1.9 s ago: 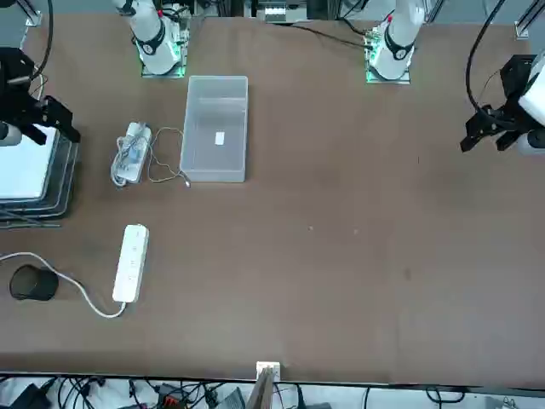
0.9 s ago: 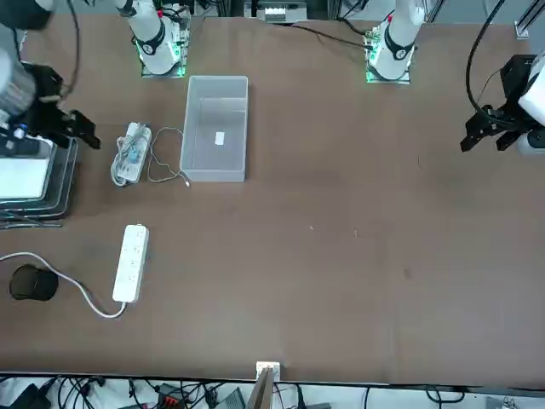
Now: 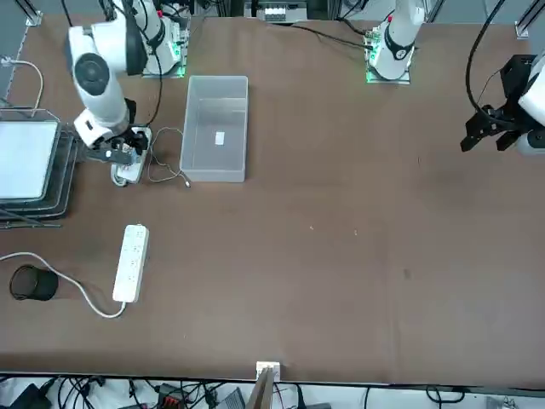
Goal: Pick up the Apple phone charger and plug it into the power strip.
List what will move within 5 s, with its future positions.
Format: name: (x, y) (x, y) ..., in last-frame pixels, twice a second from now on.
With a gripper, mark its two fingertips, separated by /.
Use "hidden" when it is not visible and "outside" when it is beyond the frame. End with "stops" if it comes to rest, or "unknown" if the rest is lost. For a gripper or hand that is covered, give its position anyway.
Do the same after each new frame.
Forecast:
small blue-white phone charger: (133, 155) hidden hidden hidden (133, 155) (131, 155) (130, 155) (128, 168) (125, 181) (132, 211) (136, 229)
left gripper: (143, 153)/(123, 150) (146, 155)/(125, 153) (145, 157)/(125, 153) (141, 157)/(127, 154) (139, 157)/(127, 154) (137, 157)/(126, 154) (136, 157)/(124, 154) (134, 169)/(122, 166) (131, 181)/(119, 178) (138, 212)/(126, 209) (142, 230)/(130, 227)

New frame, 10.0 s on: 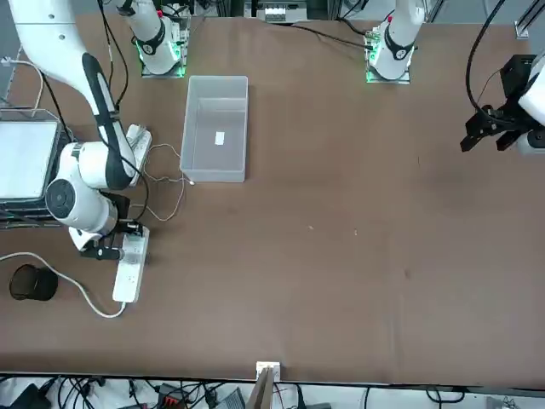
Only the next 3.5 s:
left gripper: (141, 234)/(129, 232) (142, 234)/(129, 232) (143, 235)/(129, 232) (144, 238)/(126, 233) (137, 237)/(117, 233) (123, 226)/(95, 225) (100, 206)/(65, 205) (84, 191)/(49, 189)

